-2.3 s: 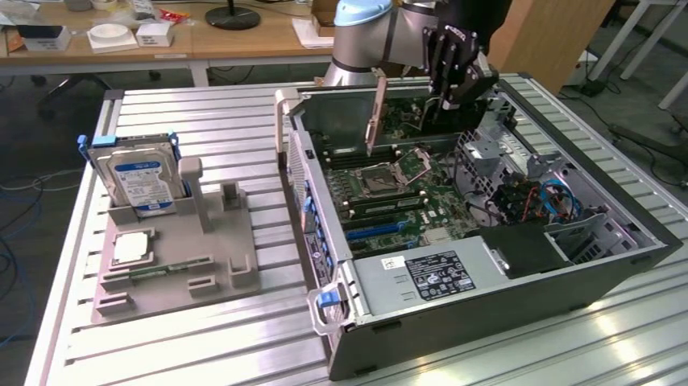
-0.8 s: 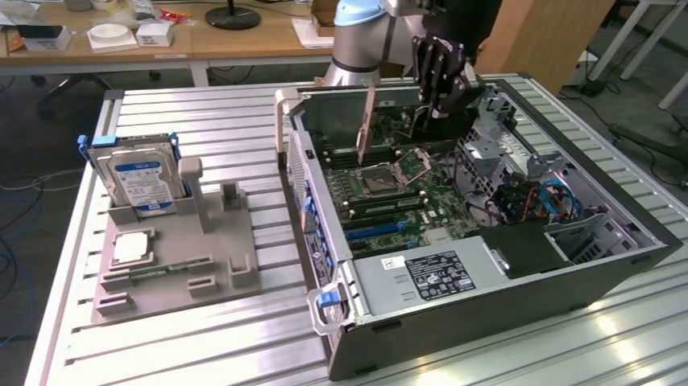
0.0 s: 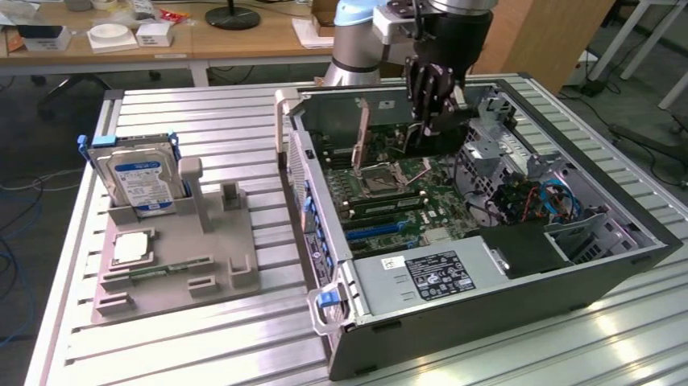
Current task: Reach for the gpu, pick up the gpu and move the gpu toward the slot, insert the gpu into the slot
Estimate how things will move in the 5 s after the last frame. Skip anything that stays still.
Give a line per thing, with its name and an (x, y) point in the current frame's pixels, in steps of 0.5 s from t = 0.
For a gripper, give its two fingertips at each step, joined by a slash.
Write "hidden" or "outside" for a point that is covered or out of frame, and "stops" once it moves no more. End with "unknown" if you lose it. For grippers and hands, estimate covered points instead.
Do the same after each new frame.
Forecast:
graphics card: (412, 137) (410, 142) (408, 147) (407, 150) (405, 154) (402, 157) (399, 160) (396, 163) (394, 165) (392, 168) (390, 170)
gripper: (417, 139)/(422, 147) (414, 145)/(419, 152) (413, 149)/(417, 156) (411, 152)/(416, 160) (410, 156)/(414, 163) (407, 158)/(411, 166) (403, 161)/(408, 169) (399, 164)/(403, 172) (396, 167)/(400, 174) stops

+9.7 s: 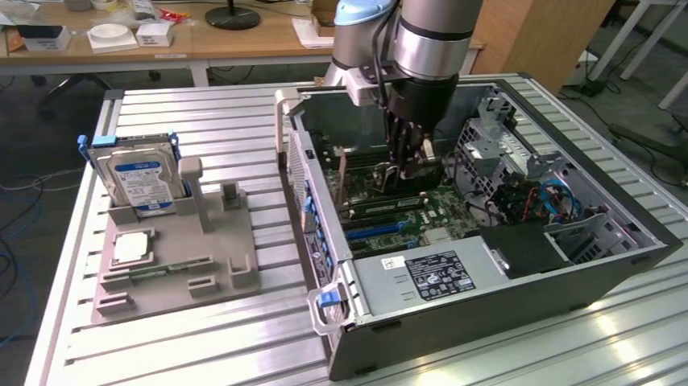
graphics card: (391, 180) (390, 182) (389, 185) (389, 187) (389, 189) (389, 190) (389, 192) (388, 194) stops
gripper: (395, 180)/(399, 188) (395, 182)/(399, 190) (392, 184)/(396, 192) (393, 186)/(396, 194) (393, 188)/(397, 196) (393, 190)/(397, 198) (393, 191)/(397, 200) (392, 193)/(396, 201) stops

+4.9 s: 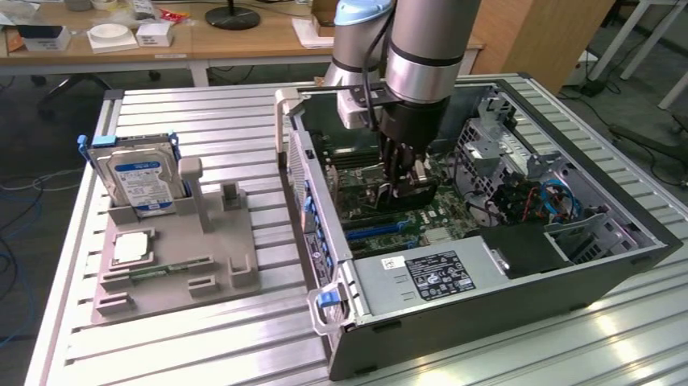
graphics card: (385, 197) (384, 199) (383, 200) (383, 202) (382, 203) (381, 205) (381, 207) (380, 208) stops
gripper: (388, 196)/(392, 204) (388, 198)/(391, 206) (387, 200)/(391, 208) (387, 201)/(391, 209) (386, 203)/(389, 211) (385, 204)/(388, 213) (384, 206)/(388, 214) (384, 208)/(387, 216) stops

